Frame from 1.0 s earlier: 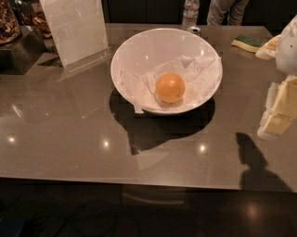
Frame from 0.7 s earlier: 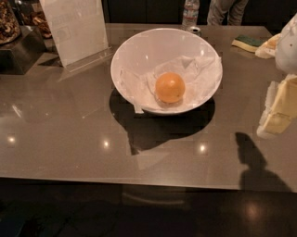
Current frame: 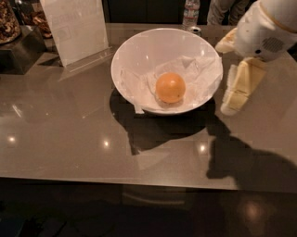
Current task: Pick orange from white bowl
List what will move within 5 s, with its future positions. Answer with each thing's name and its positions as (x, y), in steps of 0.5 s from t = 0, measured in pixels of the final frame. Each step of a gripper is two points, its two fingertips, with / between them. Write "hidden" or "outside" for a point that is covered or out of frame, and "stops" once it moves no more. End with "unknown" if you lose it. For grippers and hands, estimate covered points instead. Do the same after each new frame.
robot gripper: (226, 112)/(217, 49) (206, 105)/(197, 52) (202, 103)/(195, 51) (189, 98)/(184, 55) (181, 95)/(178, 62) (180, 97)/(176, 59) (176, 98)/(172, 60) (172, 100)/(169, 67) (170, 103)/(170, 74) (169, 104)/(170, 77) (172, 106)/(173, 79)

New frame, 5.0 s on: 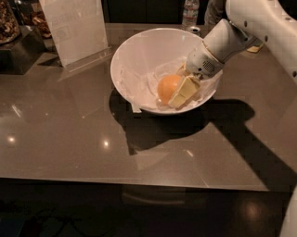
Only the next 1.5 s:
orange: (172, 90) (172, 82) (171, 75) (169, 71)
robot gripper: (172, 106)/(173, 79) (170, 100)/(171, 69) (170, 94)/(168, 61) (169, 91)/(166, 56)

